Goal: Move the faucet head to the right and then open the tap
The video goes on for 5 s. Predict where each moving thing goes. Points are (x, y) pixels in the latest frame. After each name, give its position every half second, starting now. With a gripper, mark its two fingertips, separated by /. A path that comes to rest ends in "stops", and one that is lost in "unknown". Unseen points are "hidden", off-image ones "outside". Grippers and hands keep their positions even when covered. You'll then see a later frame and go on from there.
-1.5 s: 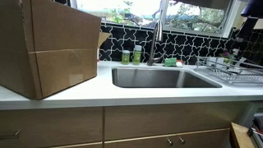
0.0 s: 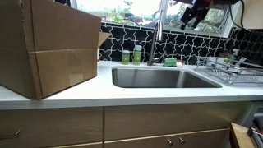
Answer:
curved steel faucet spout: (157, 37) (157, 37) (157, 37) (157, 37) (157, 37) (158, 37) (160, 37) (162, 37) stops
gripper: (193, 28)/(183, 30) (170, 32)/(158, 32) (169, 31)/(157, 32) (166, 32)/(155, 31) (168, 34)/(156, 33) (170, 35)/(158, 34) (175, 36)/(164, 35) (182, 37)/(170, 36) stops

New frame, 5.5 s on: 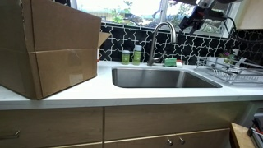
gripper: (189, 35)/(179, 35) (196, 34)/(186, 34) (196, 36)/(187, 35) (198, 40)/(191, 40) (187, 42)/(183, 41) (186, 42)/(182, 42) (180, 47)/(176, 47) (175, 50)/(172, 50) (172, 51)/(170, 51) (169, 51)/(167, 52) (168, 52)/(166, 53)

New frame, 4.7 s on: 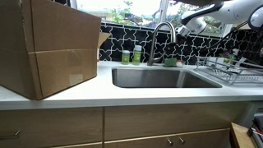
gripper: (168, 52)/(167, 52) (167, 52)/(166, 52) (167, 52)/(166, 53) (168, 51)/(166, 52) (168, 51)/(166, 52) (168, 51)/(166, 52) (173, 50)/(172, 50) (184, 48)/(184, 47) (191, 46)/(190, 44) (190, 46)/(190, 44) (198, 32)/(197, 30)

